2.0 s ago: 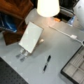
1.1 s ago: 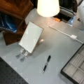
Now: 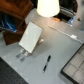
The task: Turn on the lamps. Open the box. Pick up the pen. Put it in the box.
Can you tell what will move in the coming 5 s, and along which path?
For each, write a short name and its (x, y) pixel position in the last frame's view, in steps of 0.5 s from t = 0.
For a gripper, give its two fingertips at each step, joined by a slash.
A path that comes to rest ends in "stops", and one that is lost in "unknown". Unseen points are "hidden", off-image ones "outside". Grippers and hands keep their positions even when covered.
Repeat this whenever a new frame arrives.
gripper: outside outside outside outside (69, 32)/(83, 31) (62, 30)/(75, 31) (53, 33)/(66, 35) (47, 39)/(59, 43) (45, 43)/(58, 46) (45, 45)/(58, 45) (44, 49)/(56, 46)

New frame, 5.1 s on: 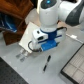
gripper: (44, 50)/(55, 46) (44, 51)/(55, 47) (43, 54)/(55, 50) (43, 56)/(54, 52) (42, 59)/(53, 56) (41, 60)/(53, 57) (42, 60)/(53, 58) (43, 61)/(54, 59) (43, 64)/(54, 61) (42, 65)/(53, 62) (42, 65)/(50, 63)

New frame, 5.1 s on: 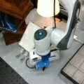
black and silver pen: (46, 64) (46, 63) (47, 61) (49, 57) (52, 54) (54, 52) (58, 50) (64, 52) (71, 55) (79, 58) (83, 62)
gripper: (43, 64)/(49, 63) (45, 64)/(47, 64) (47, 62)/(48, 62) (48, 57)/(50, 57) (50, 51)/(52, 51) (52, 49)/(54, 50) (57, 50)/(59, 50) (63, 51)/(65, 52) (70, 53)/(72, 54) (78, 57)/(80, 58) (83, 61)/outside

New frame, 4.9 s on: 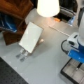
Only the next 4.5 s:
black and silver pen: (83, 61) (83, 65) (83, 67) (82, 68) (82, 70) stops
gripper: (83, 60)/outside (83, 65)/outside (83, 66)/outside (82, 66)/outside (78, 63)/outside (77, 60)/outside (75, 54)/outside (69, 49)/(81, 58) (56, 40)/(67, 47) (50, 36)/(60, 43)

